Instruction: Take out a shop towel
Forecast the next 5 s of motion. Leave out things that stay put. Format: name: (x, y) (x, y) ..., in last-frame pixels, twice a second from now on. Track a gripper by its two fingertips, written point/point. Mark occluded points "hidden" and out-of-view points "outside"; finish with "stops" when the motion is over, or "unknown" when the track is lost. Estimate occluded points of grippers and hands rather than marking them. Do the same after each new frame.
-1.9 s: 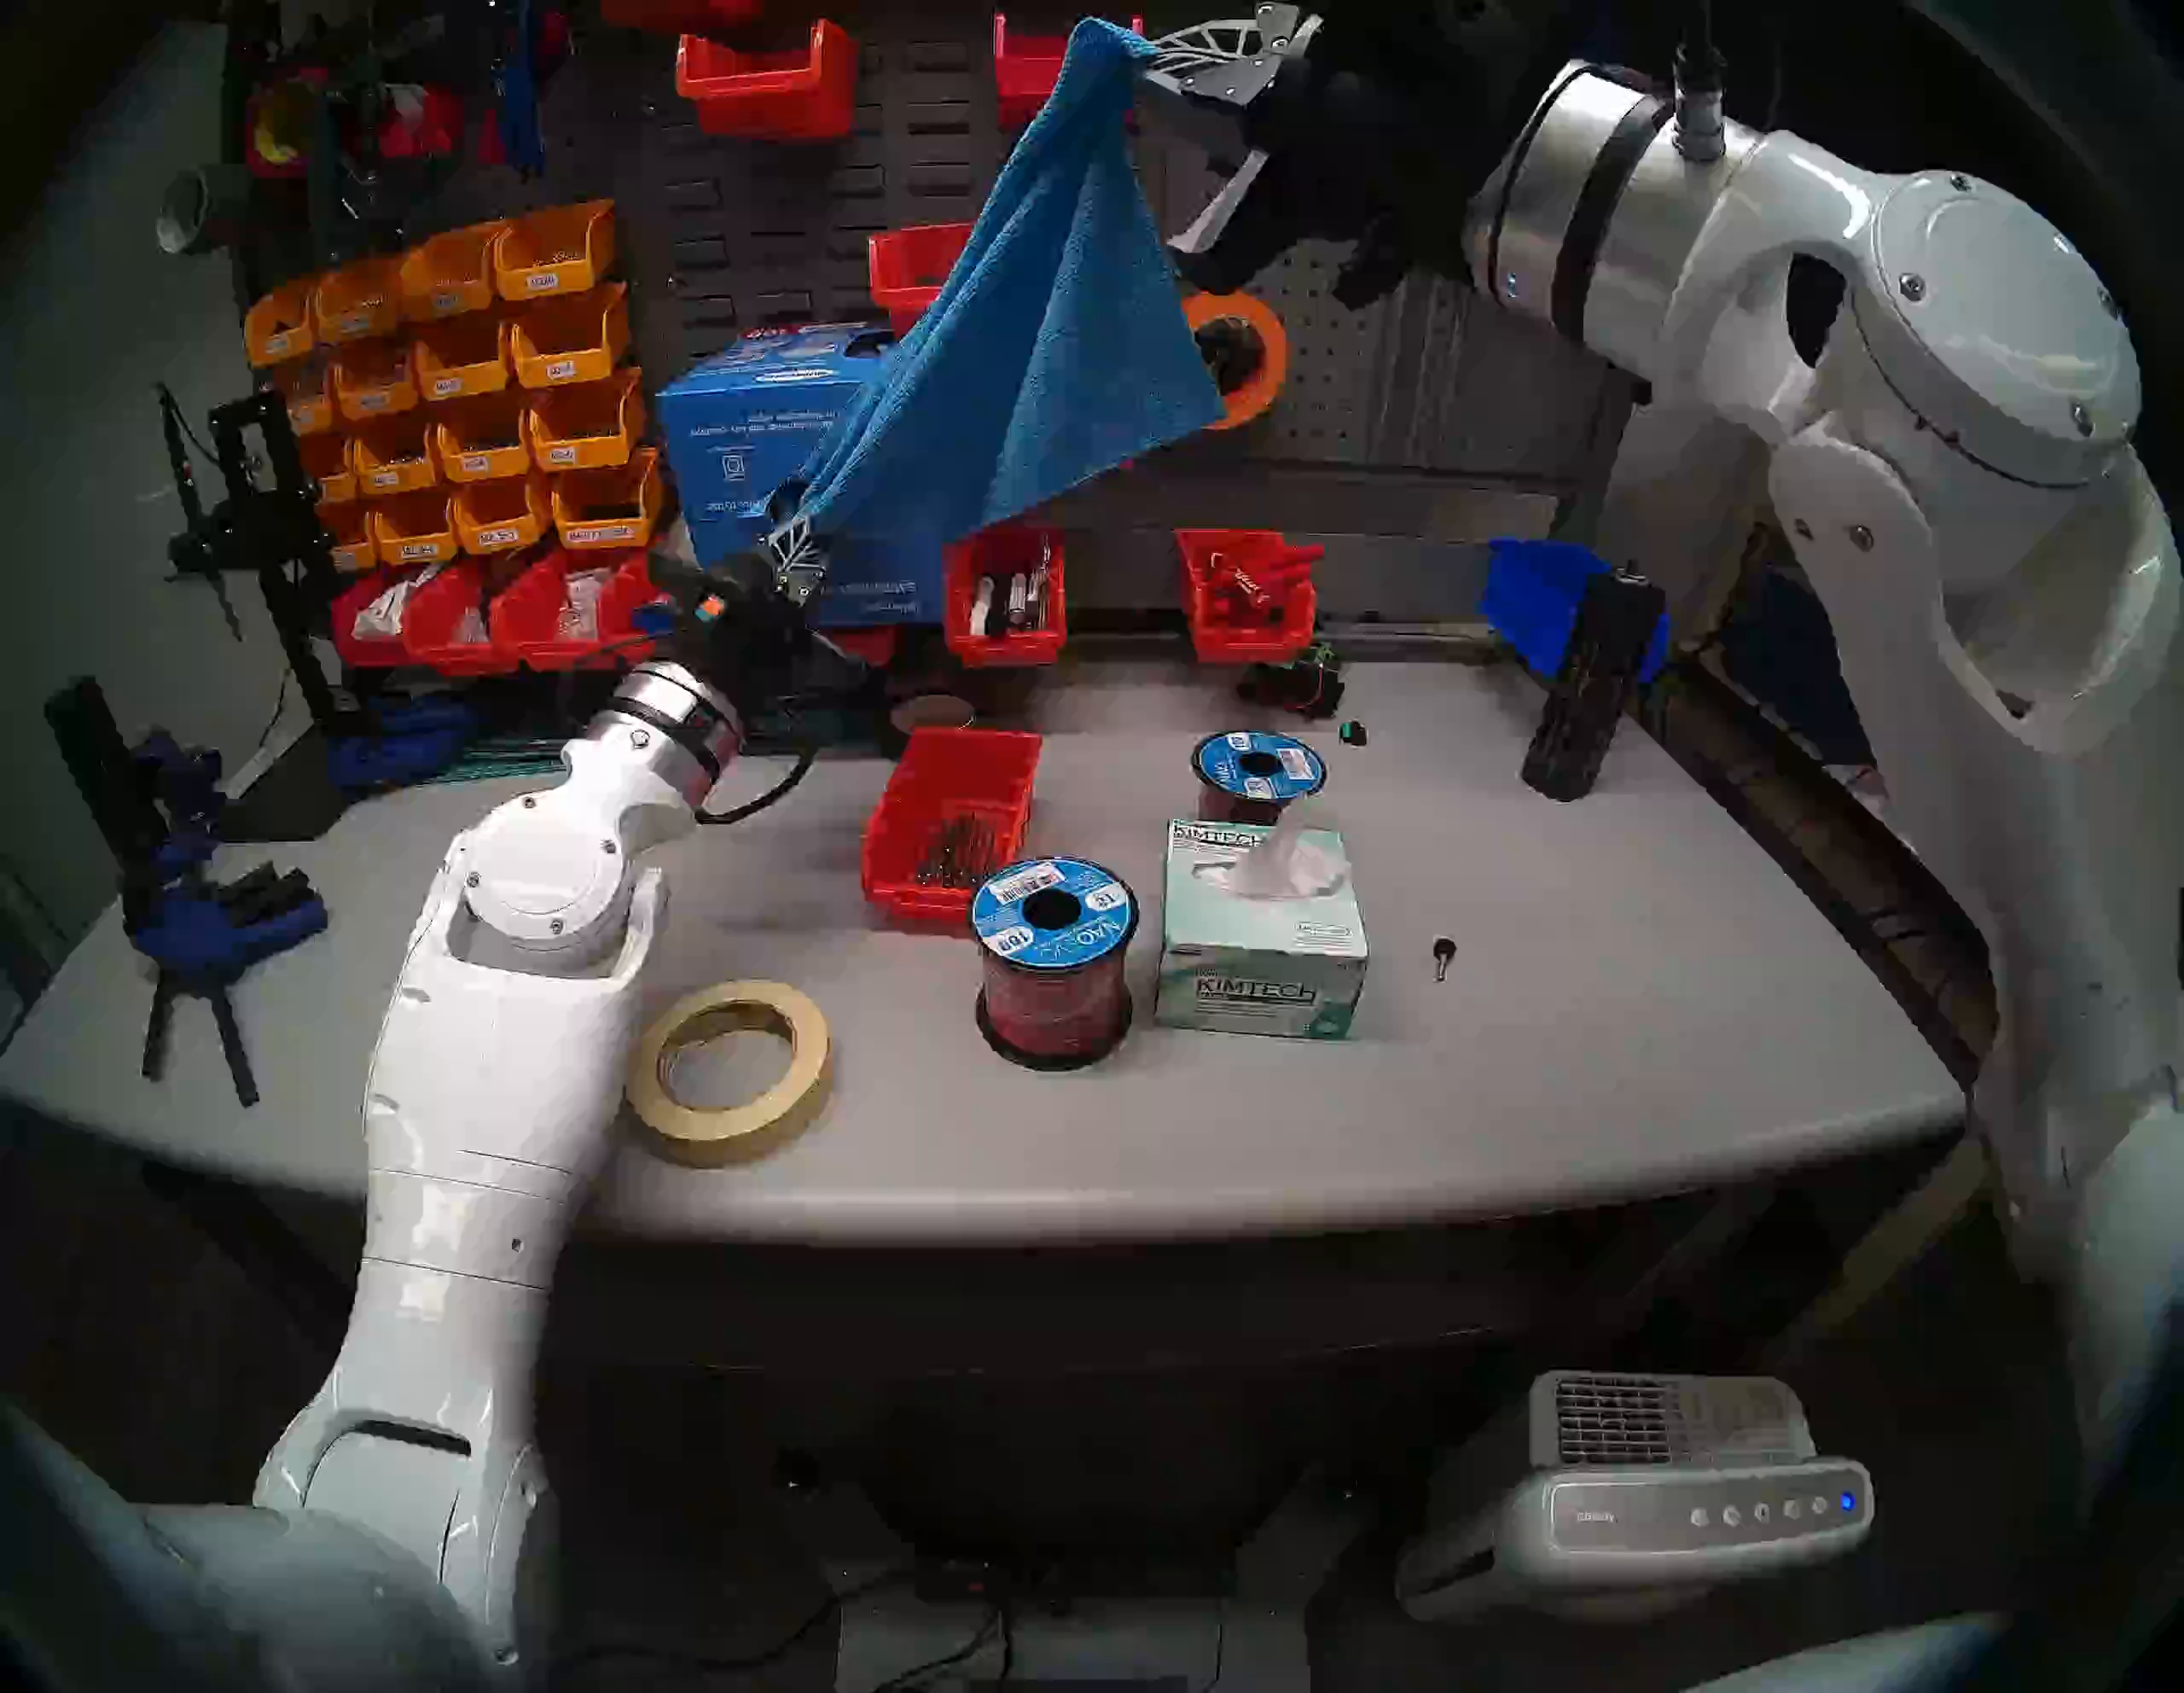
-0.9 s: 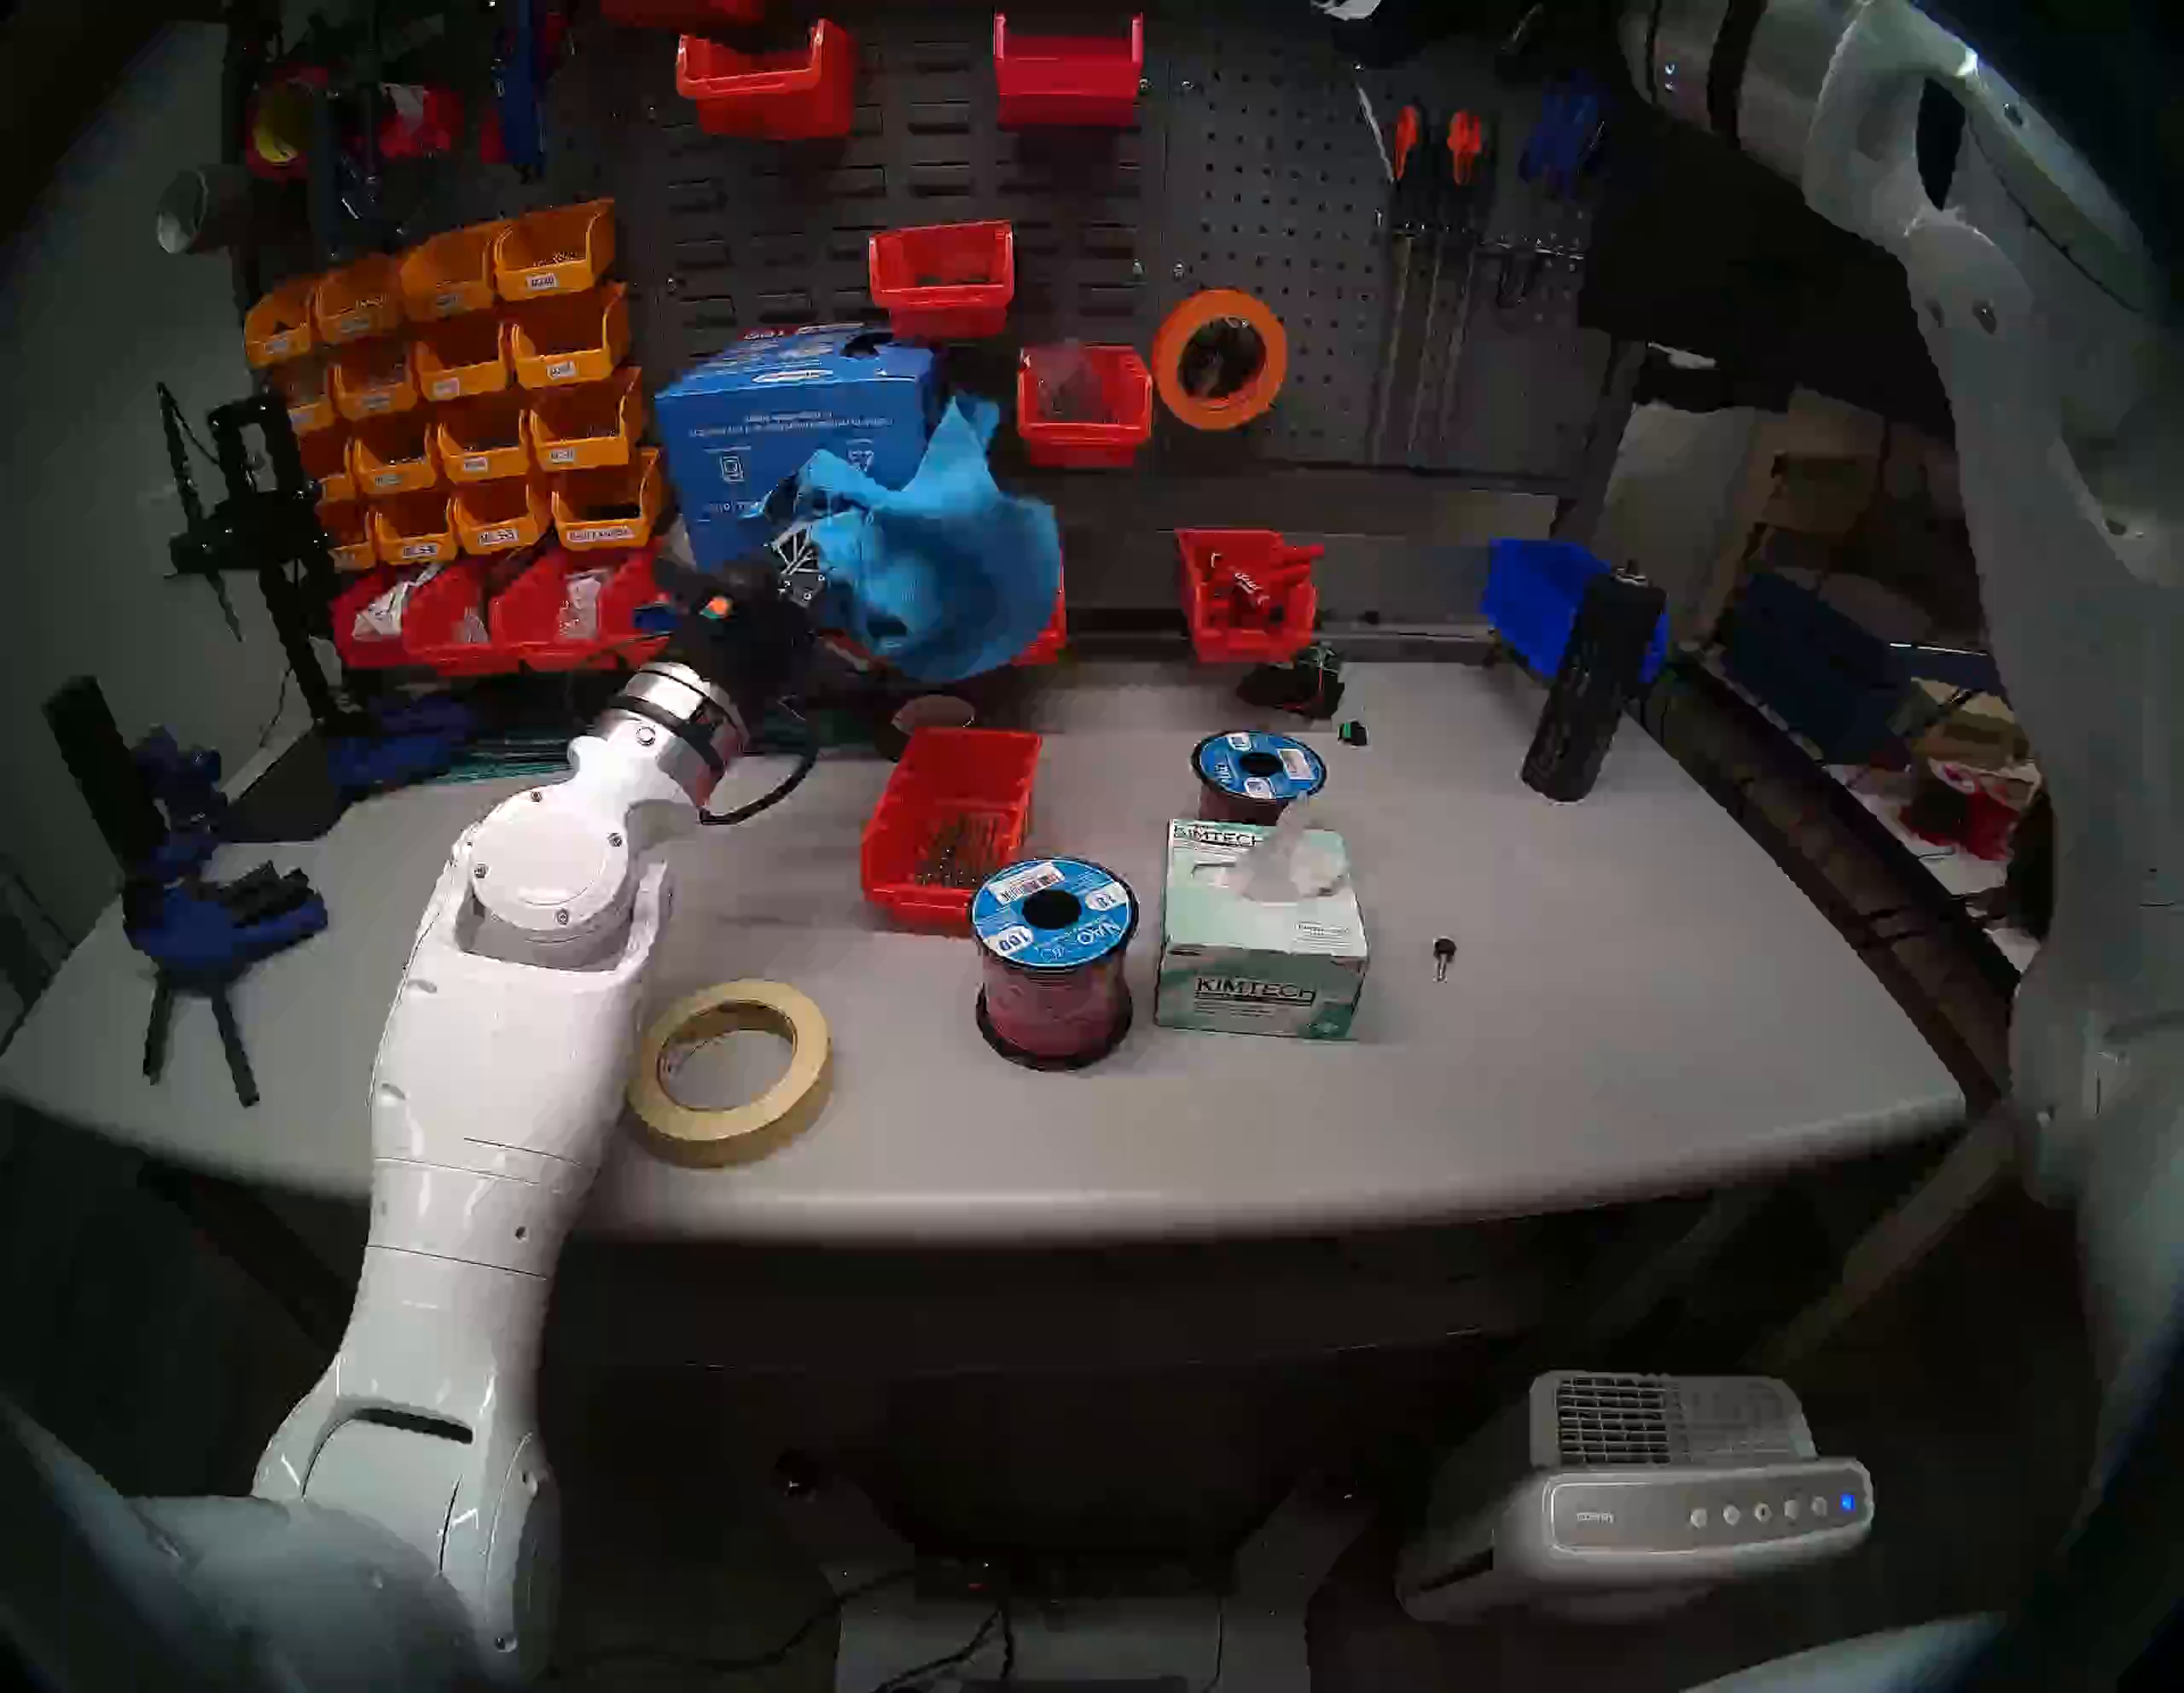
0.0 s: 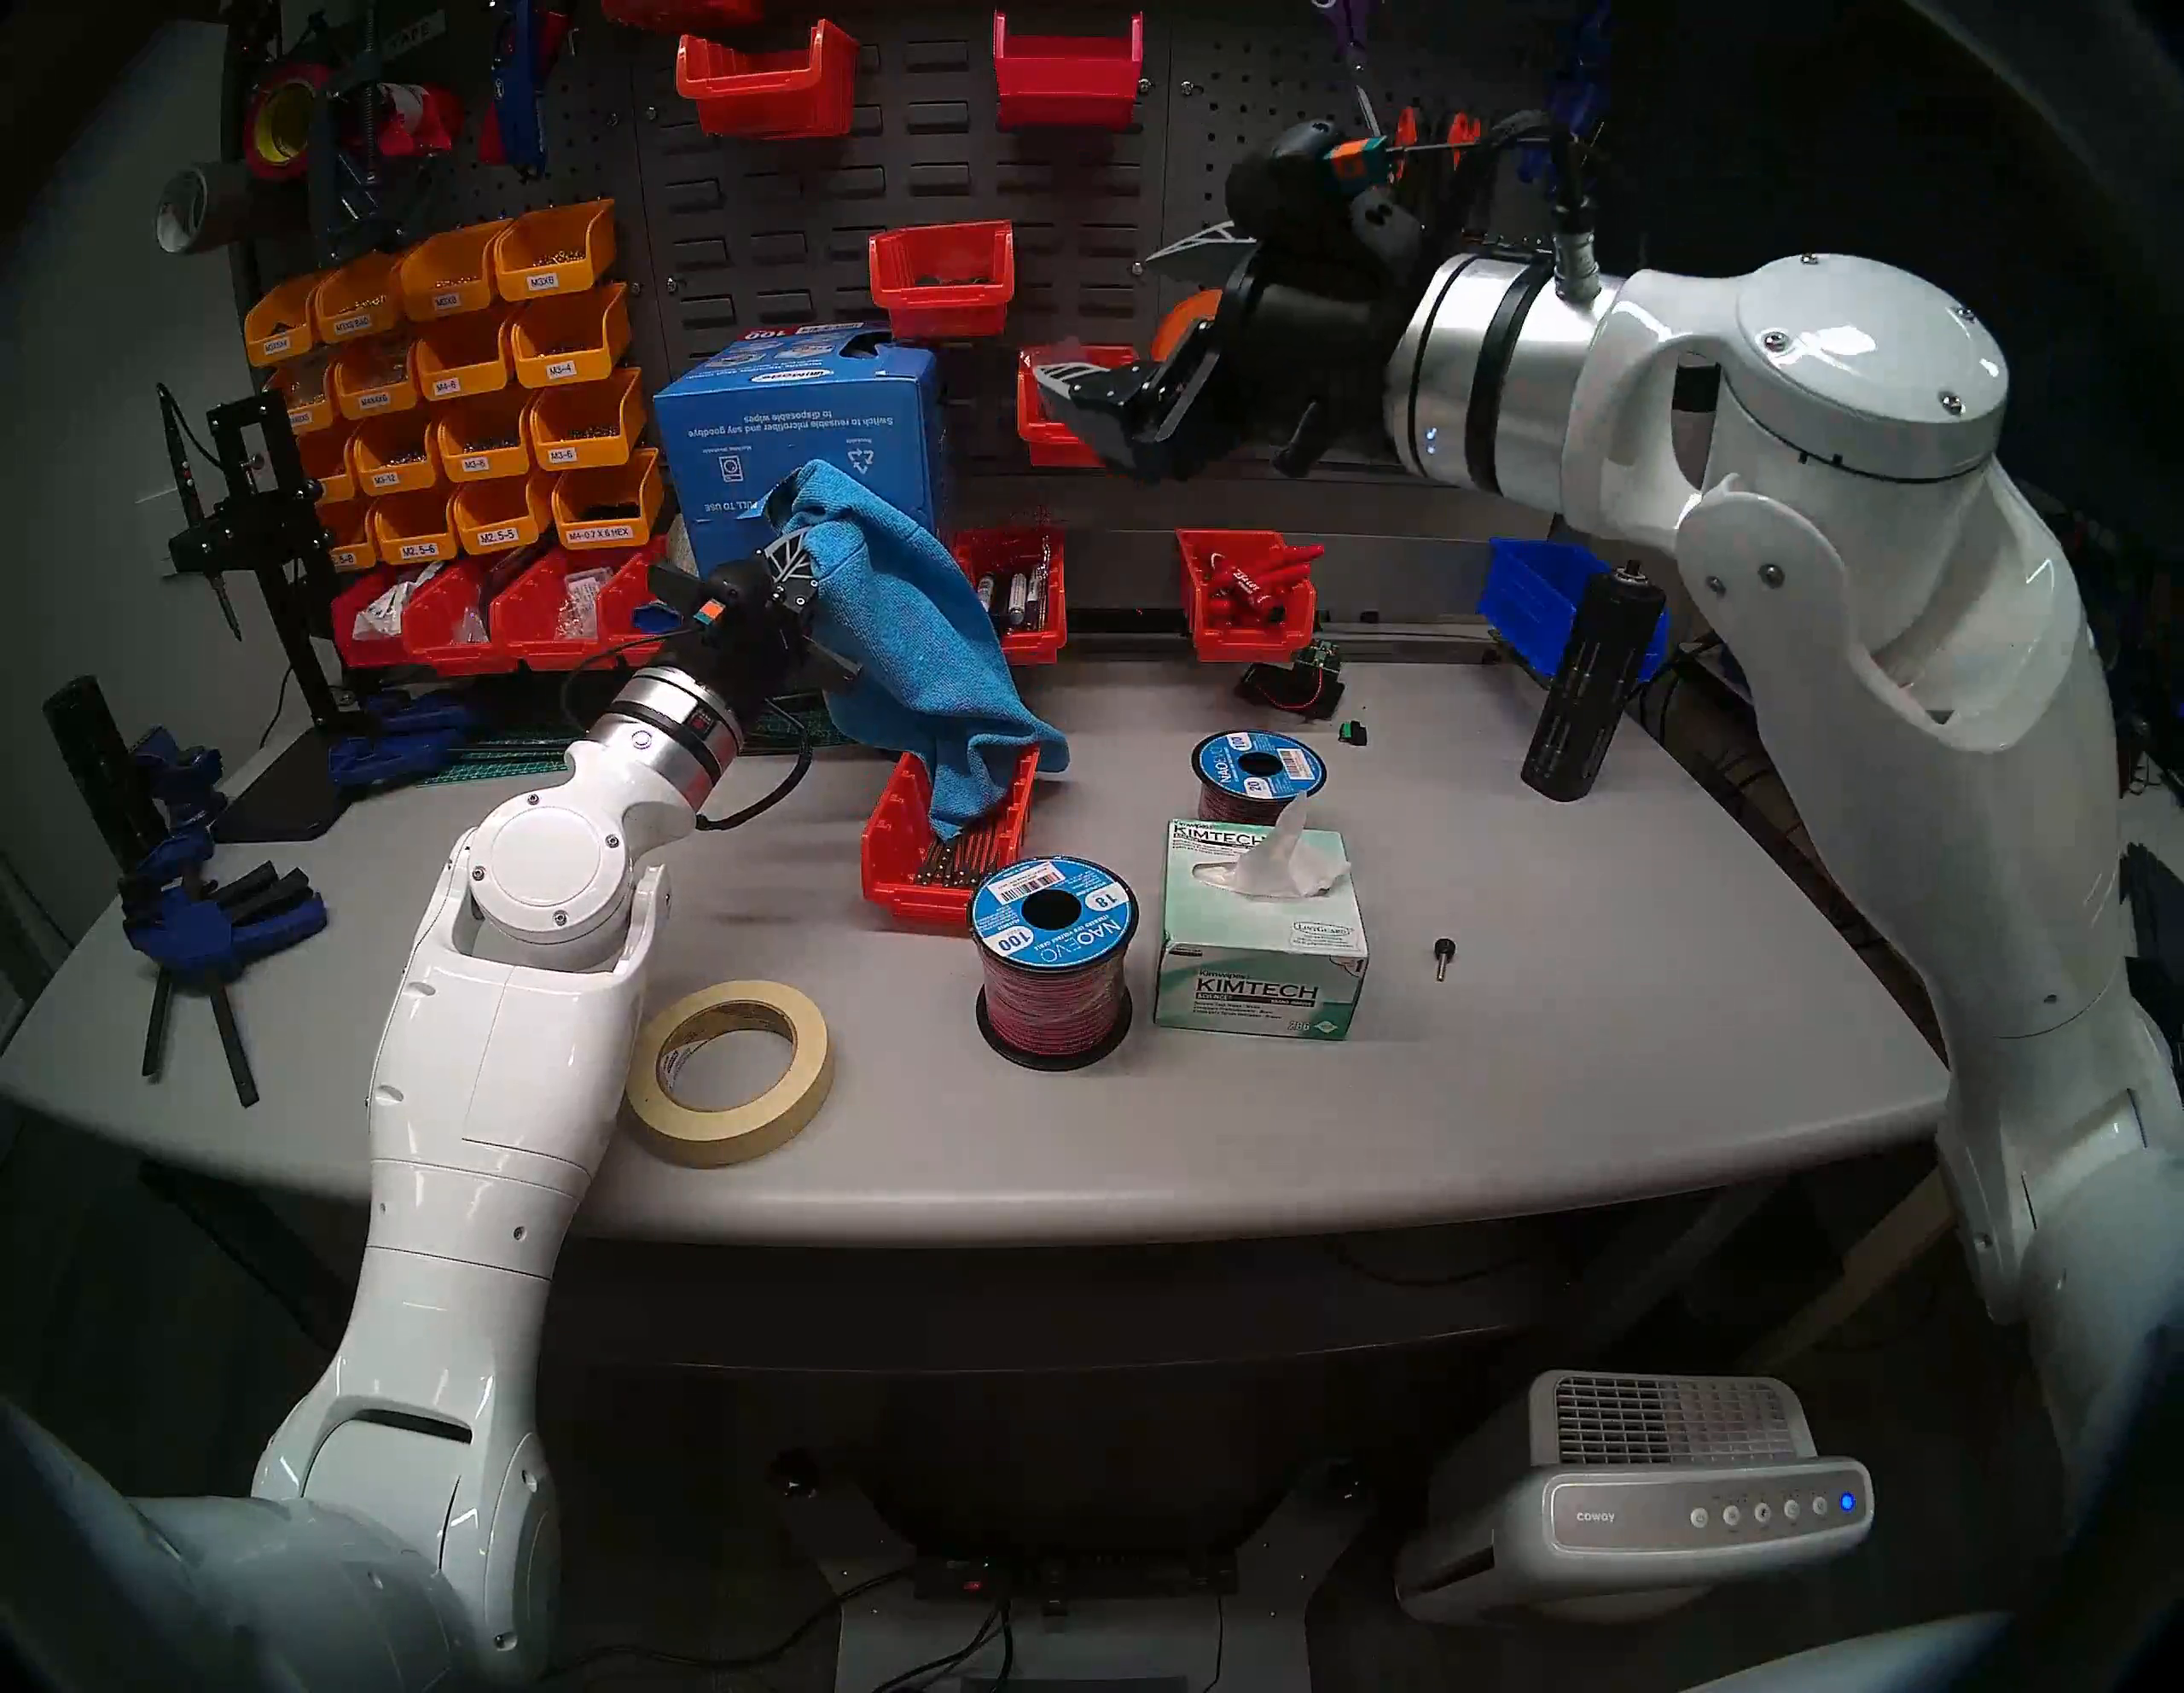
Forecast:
blue shop towel: (921, 649) (918, 645) (914, 641) (911, 638) (911, 636) (909, 632) (917, 617) (963, 556) (1013, 472) (1110, 394) (1190, 342)
robot's right gripper: (1212, 327)/(1109, 428) (1171, 530)/(1080, 592) (1042, 633)/(956, 694) (1018, 653)/(935, 709) (1018, 658)/(939, 707) (995, 637)/(917, 685) (952, 603)/(950, 604) (1043, 472)/(1041, 473) (1095, 354)/(1092, 355) (1211, 227)/(1208, 228) (1246, 272)/(1243, 274)

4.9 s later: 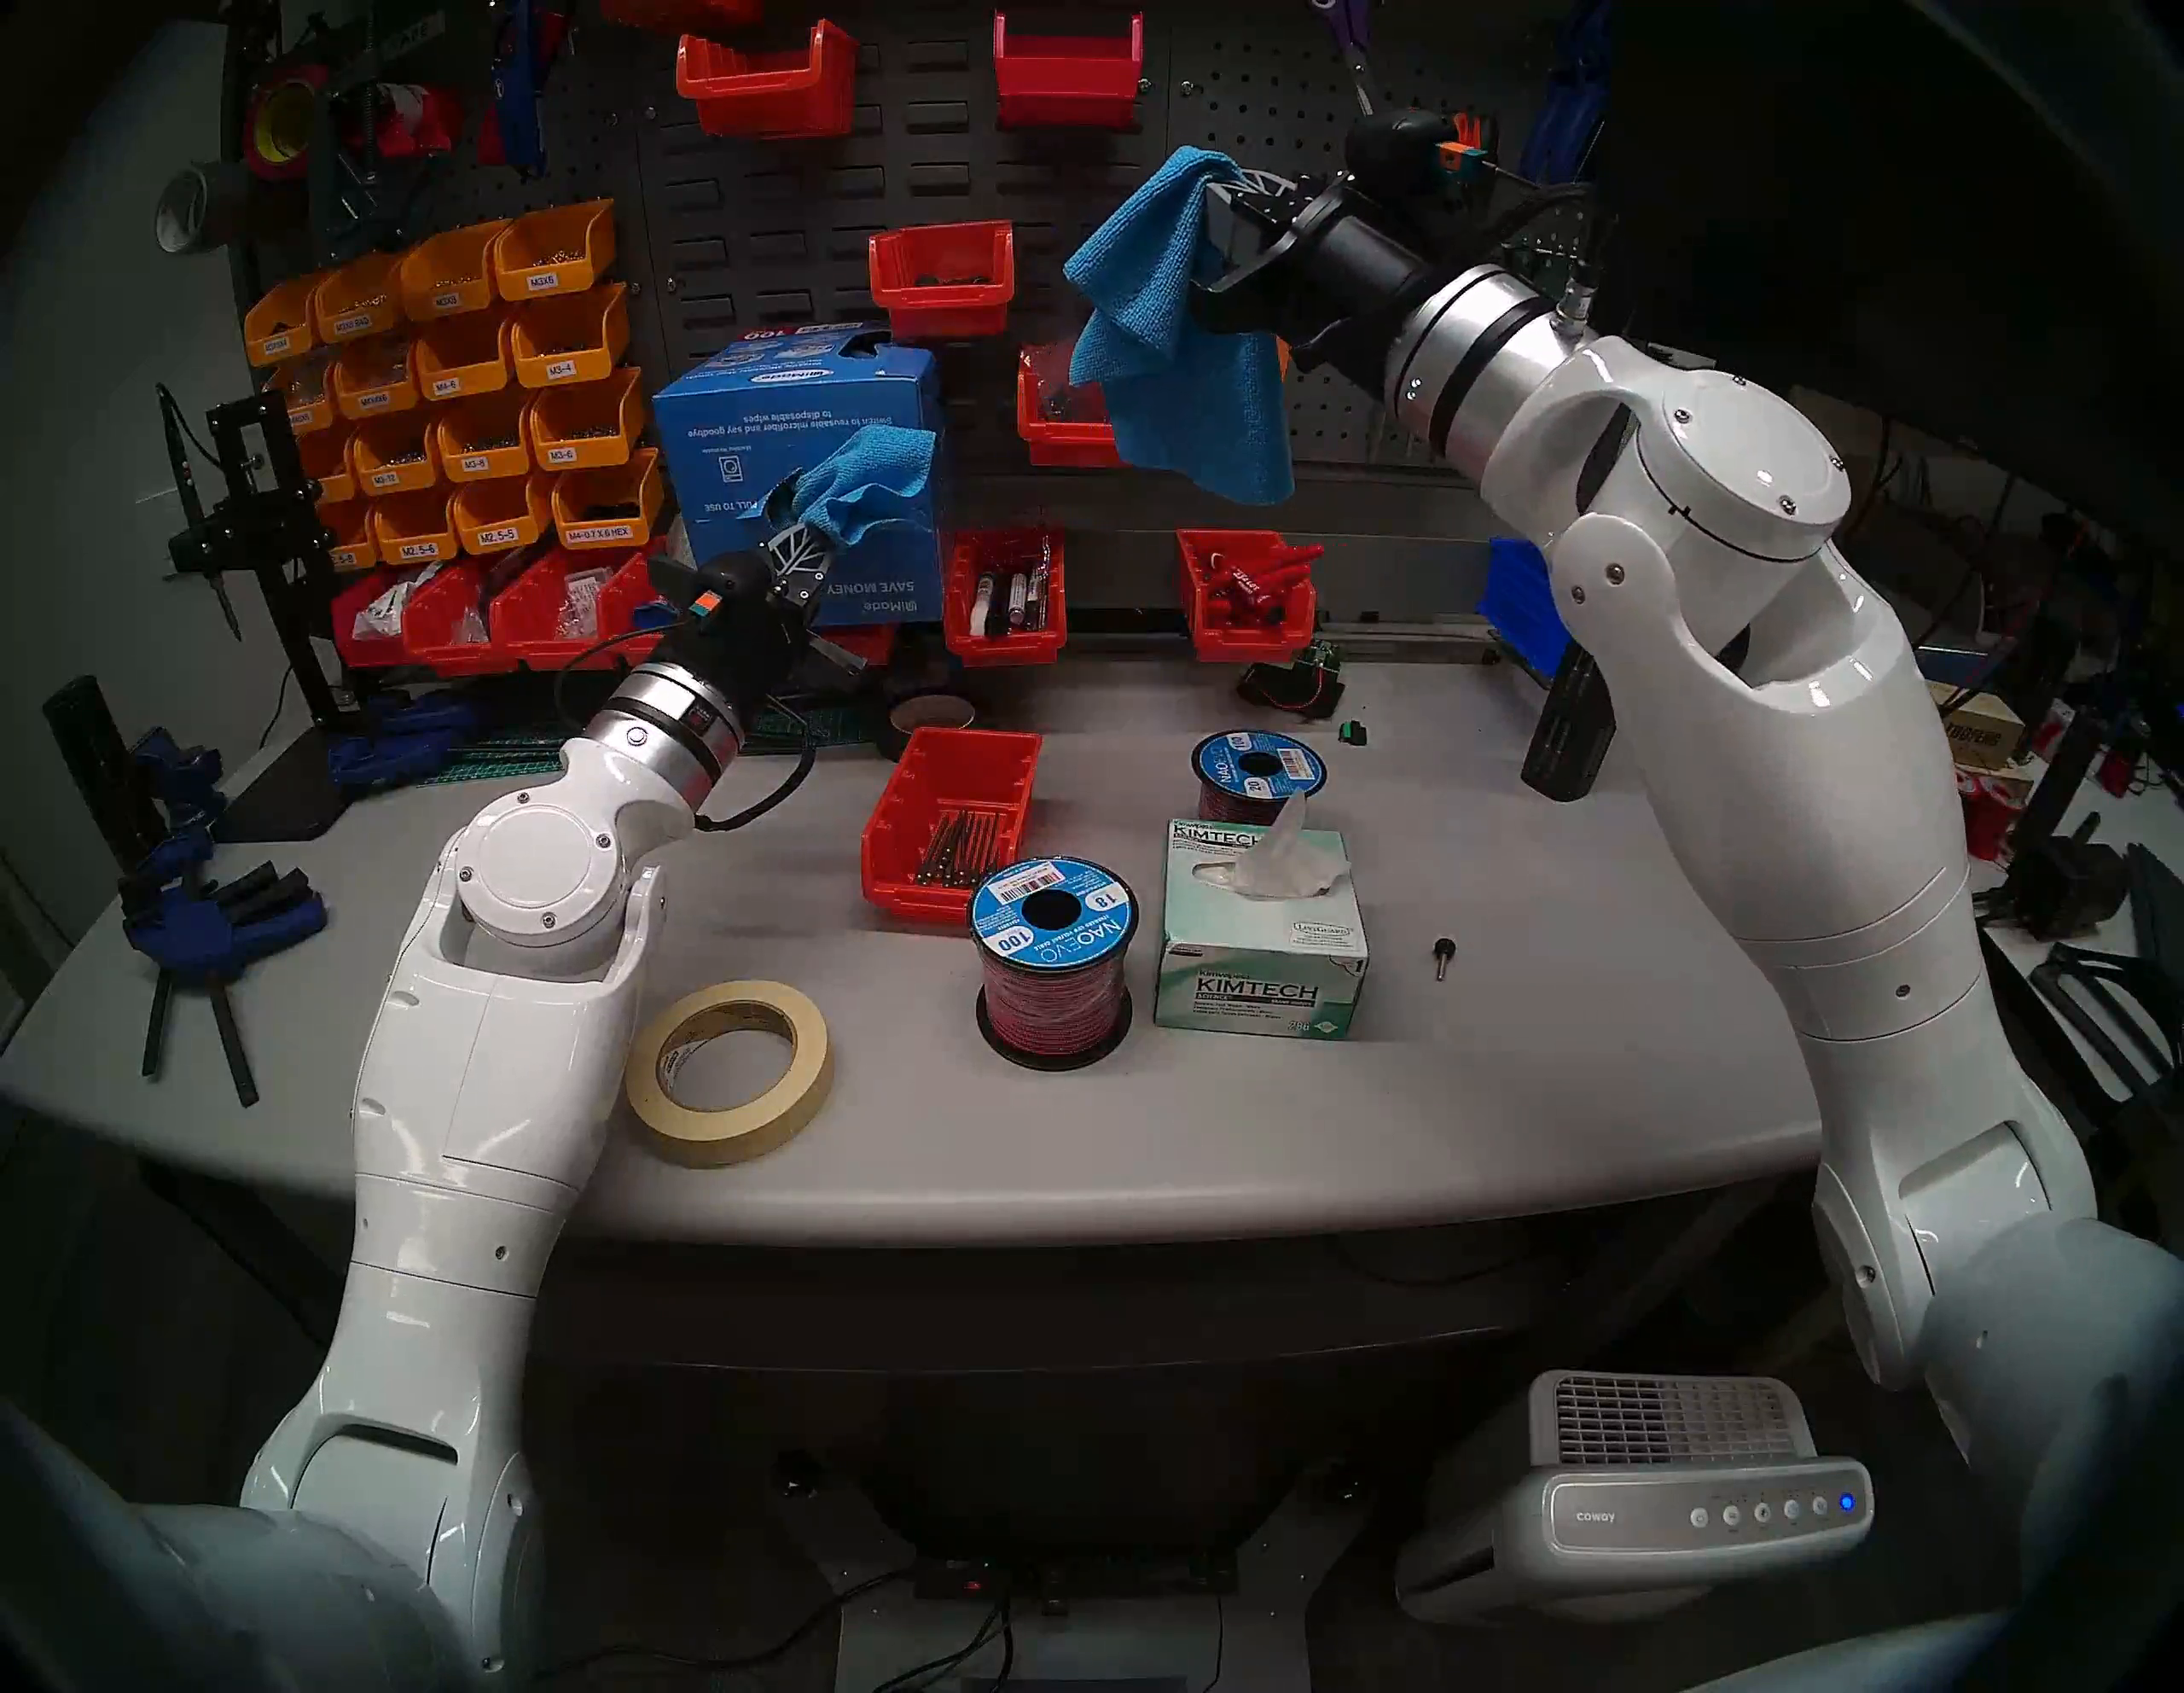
blue shop towel: (1187, 331) (1199, 383) (1210, 436) (1222, 488) (1285, 553) (1380, 618) (1447, 706) (1481, 799) (1494, 762) (1508, 726) (1516, 701)
blue shop towel: (860, 485) (859, 502) (858, 519) stops
robot's left gripper: (810, 554)/(814, 556) (753, 515)/(829, 565) (696, 544)/(780, 634) (578, 510)/(655, 605) (572, 522)/(641, 599) (641, 580)/(702, 660) (675, 613)/(738, 689) (697, 606)/(769, 669) (691, 602)/(770, 654) (685, 615)/(765, 664) (689, 629)/(769, 679)
robot's right gripper: (1250, 220)/(1246, 221) (1264, 364)/(1261, 365) (1282, 378)/(1279, 379) (1300, 390)/(1297, 391) (1386, 458)/(1383, 459) (1463, 534)/(1460, 535) (1549, 623)/(1546, 623) (1571, 724)/(1569, 724) (1565, 744)/(1491, 748) (1596, 651)/(1510, 636) (1607, 609)/(1605, 608)

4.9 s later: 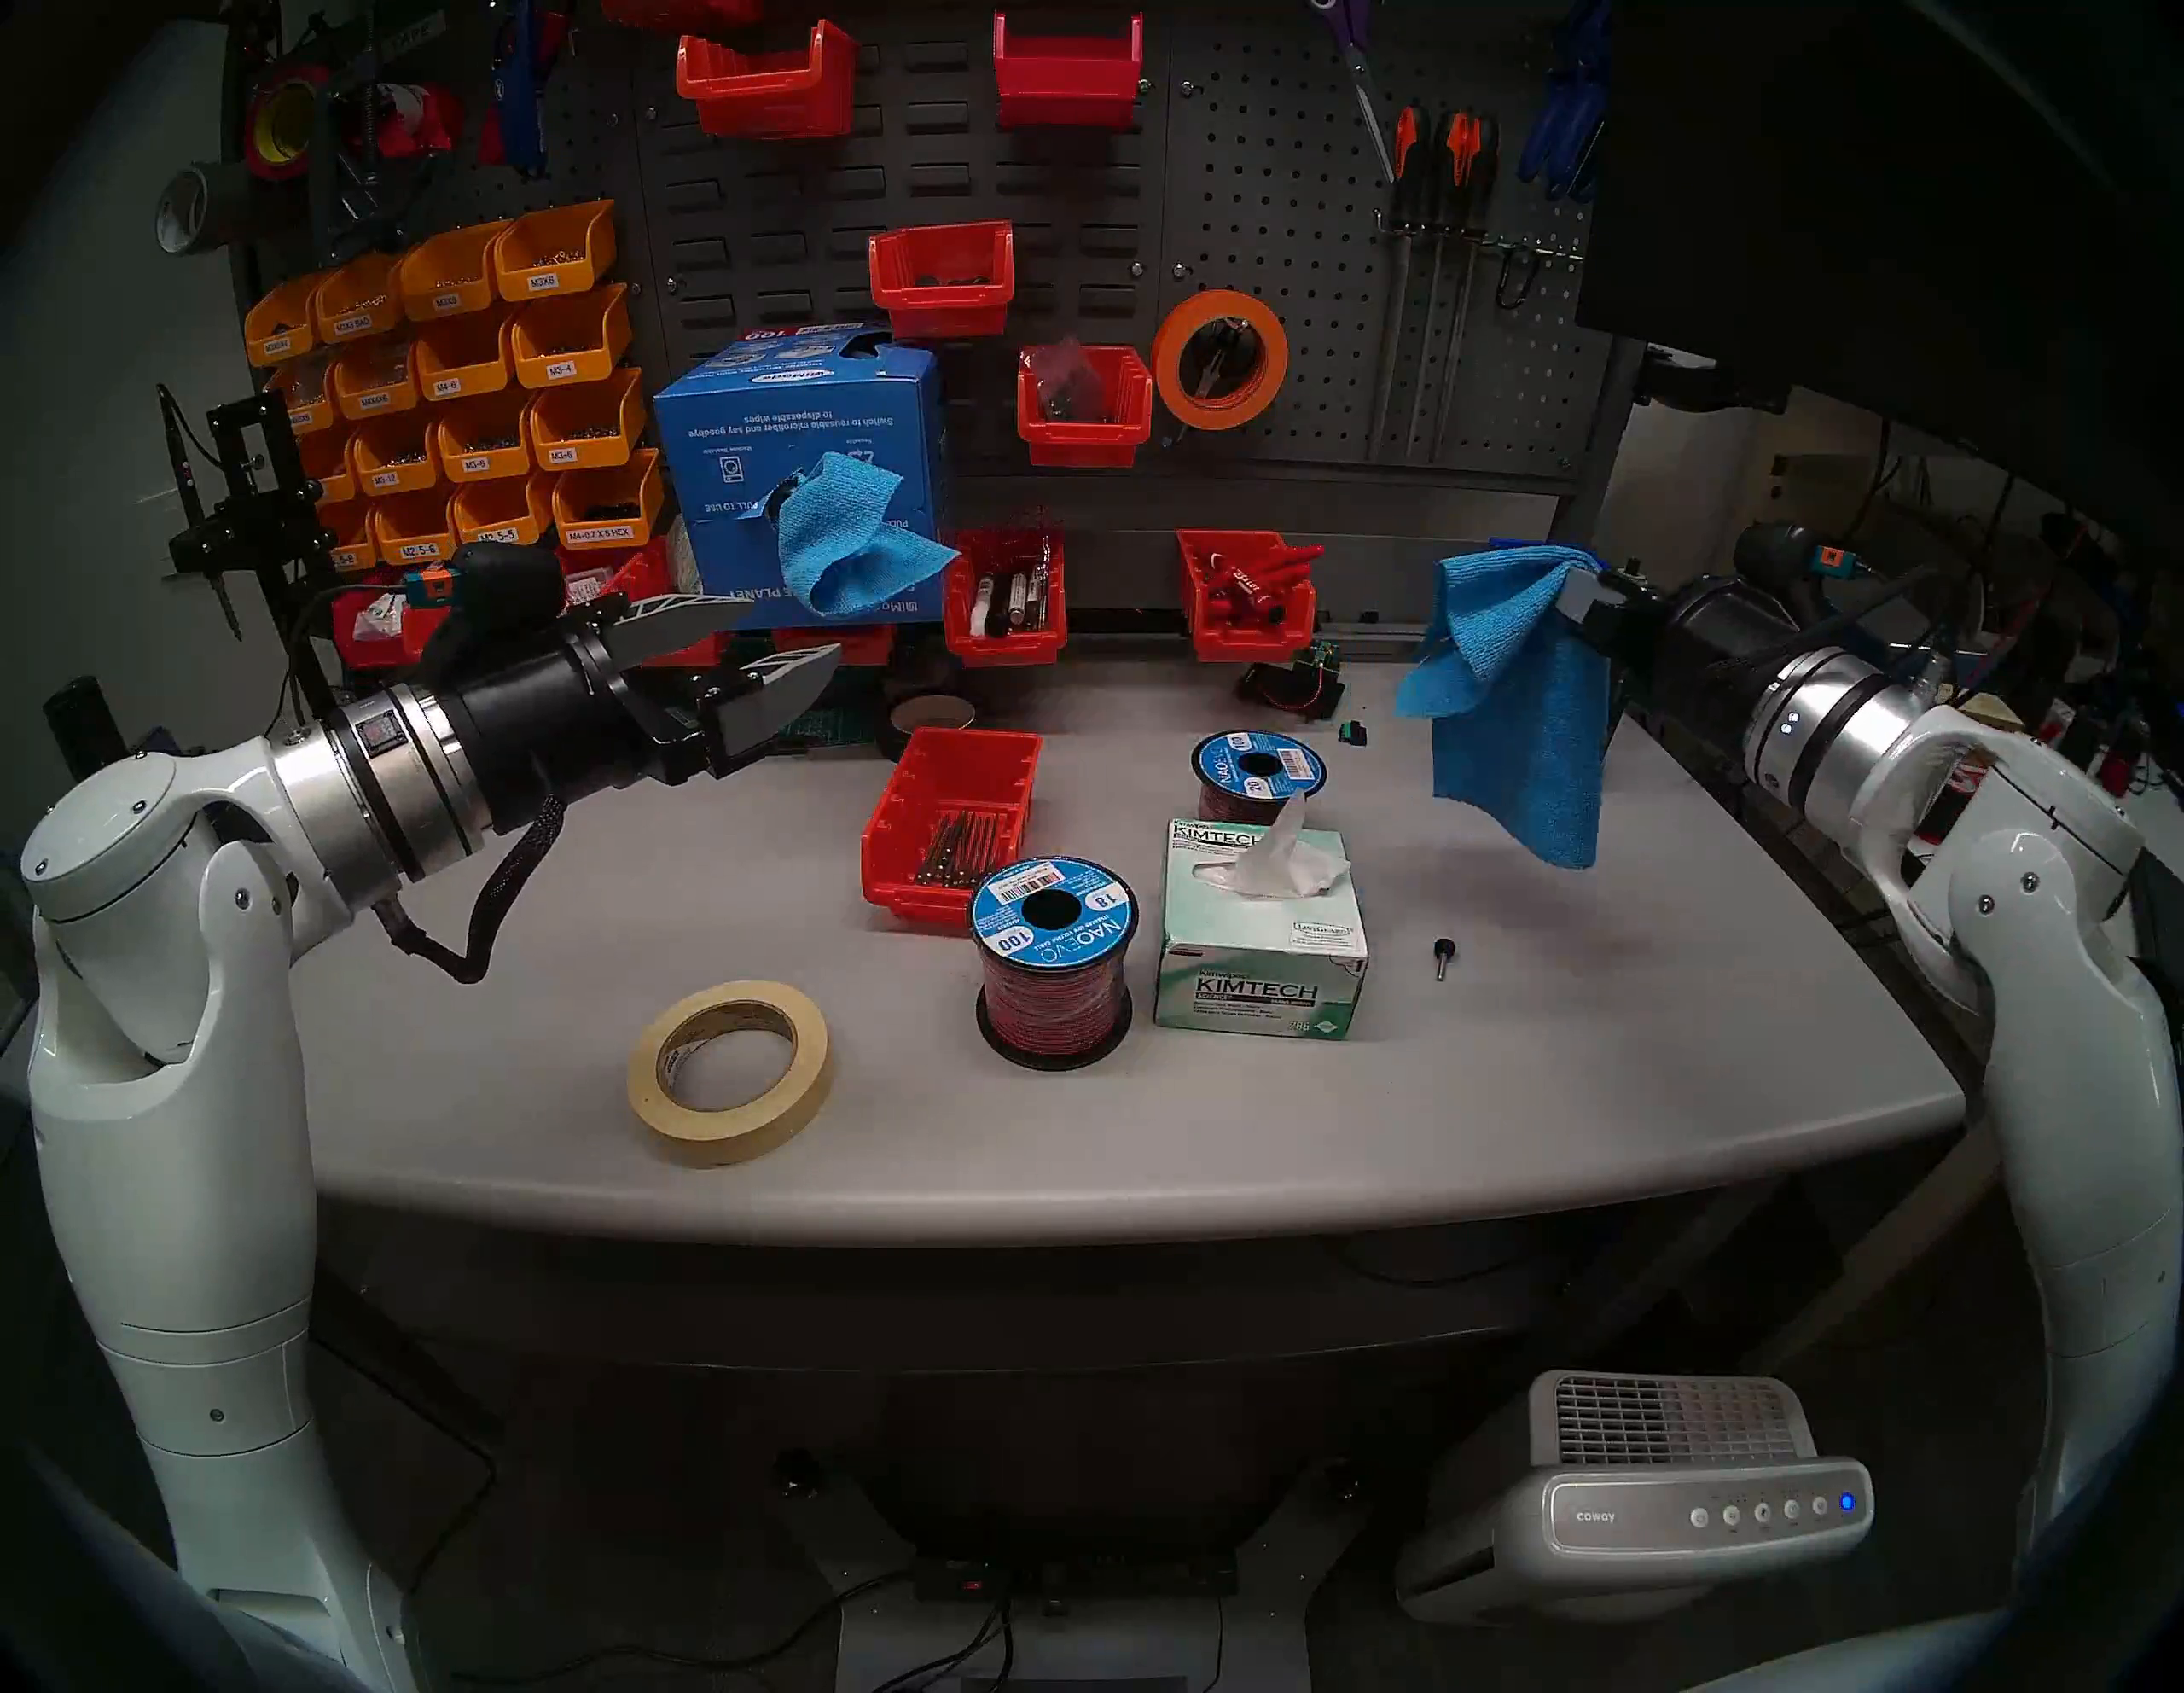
blue shop towel: (1519, 696) (1506, 721) (1493, 746) (1481, 771) (1447, 741) (1411, 710) (1370, 676) (1337, 664) (1331, 668) (1322, 691) (1311, 719)
robot's left gripper: (688, 626)/(768, 675) (685, 649)/(765, 693) (695, 680)/(773, 718) (713, 693)/(792, 728) (731, 690)/(810, 725) (819, 606)/(901, 655) (1045, 607)/(1127, 667) (1223, 623)/(1319, 688) (1254, 683)/(1358, 734) (1209, 654)/(1320, 687) (1281, 694)/(1285, 696)
robot's right gripper: (1612, 606)/(1607, 605) (1594, 634)/(1592, 633) (1542, 657)/(1540, 657) (1523, 657)/(1521, 657) (1555, 649)/(1486, 630) (1545, 623)/(1482, 593) (1496, 596)/(1439, 556) (1458, 589)/(1403, 542) (1450, 601)/(1397, 551) (1468, 626)/(1416, 572) (1468, 646)/(1415, 593)

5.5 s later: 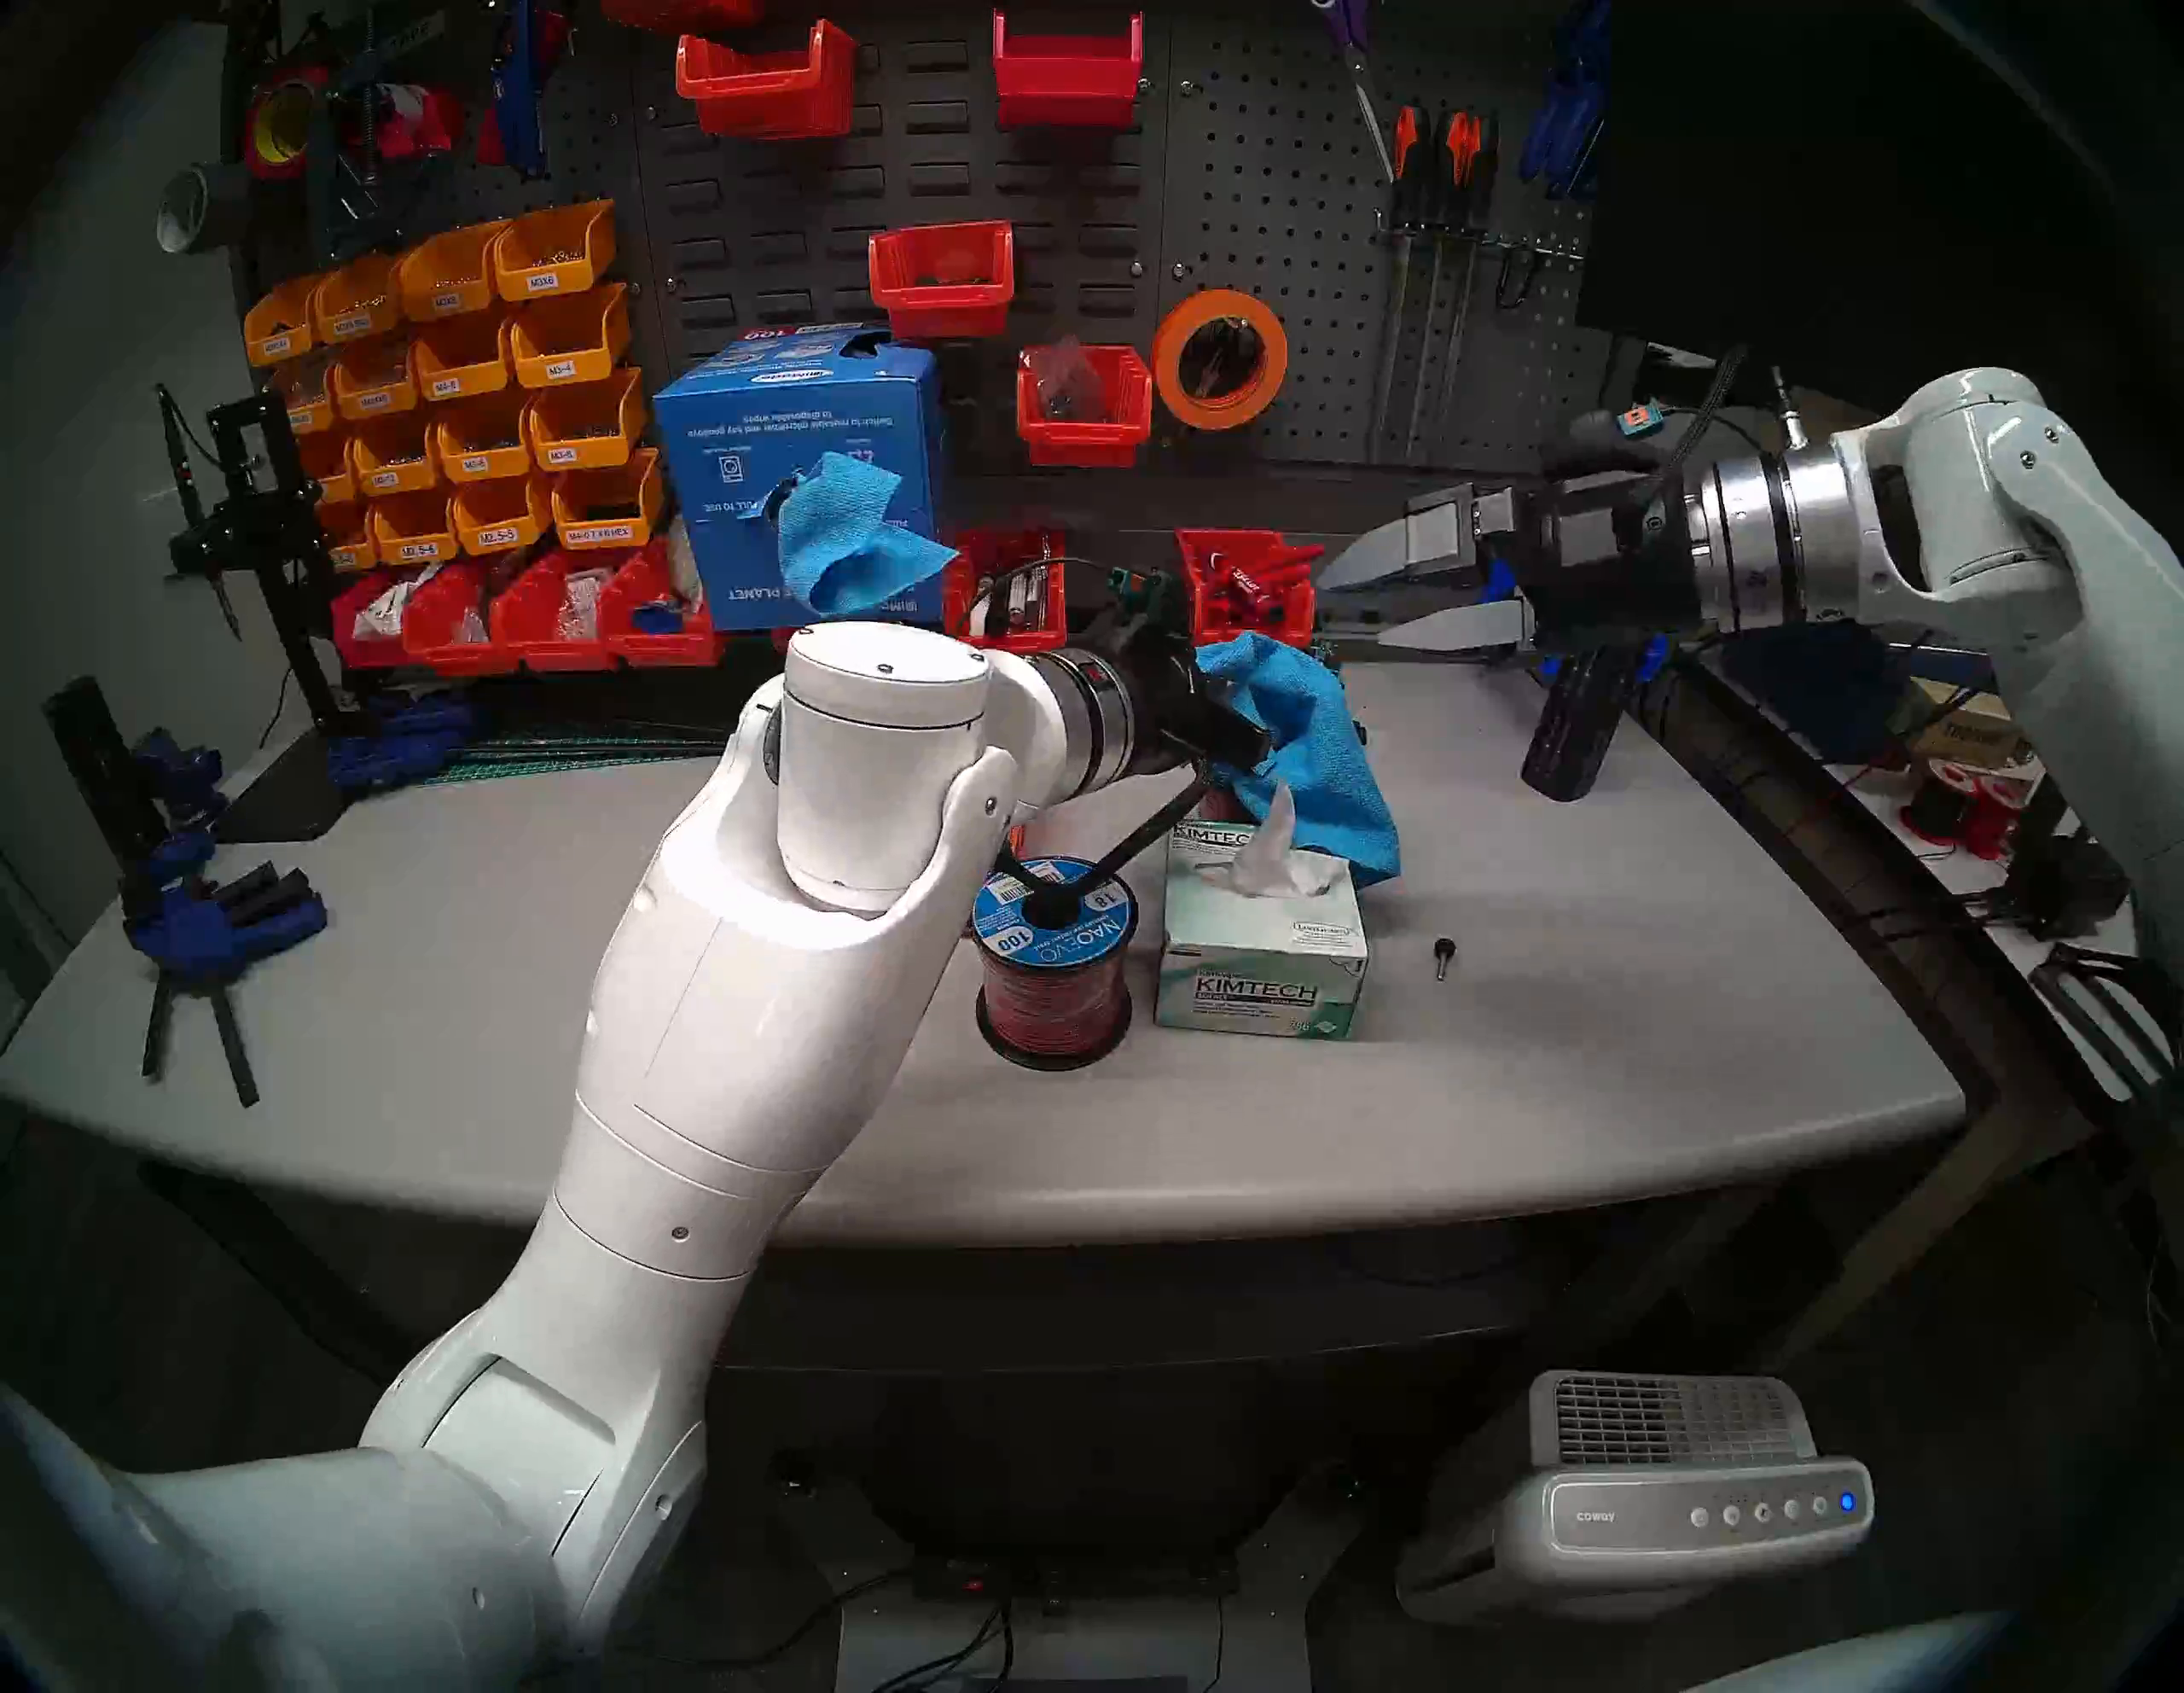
blue shop towel: (857, 536) (857, 536) (846, 536) (829, 567) (828, 572) stops
robot's left gripper: (1205, 678)/(1209, 679) (1155, 592)/(1241, 636) (932, 521)/(1035, 558) (872, 572)/(977, 594) (840, 544)/(952, 558) (818, 563)/(937, 570) (763, 651)/(881, 649) (705, 703)/(823, 691) (671, 695)/(792, 674) stops
robot's right gripper: (1458, 631)/(1409, 577) (1489, 646)/(1441, 590) (1490, 633)/(1431, 589) (1455, 615)/(1380, 591) (1402, 671)/(1319, 661) (1370, 698)/(1283, 696) (1378, 653)/(1283, 663) (1395, 684)/(1294, 709) (1429, 653)/(1319, 691) (1416, 665)/(1296, 716) (1488, 685)/(1358, 737)

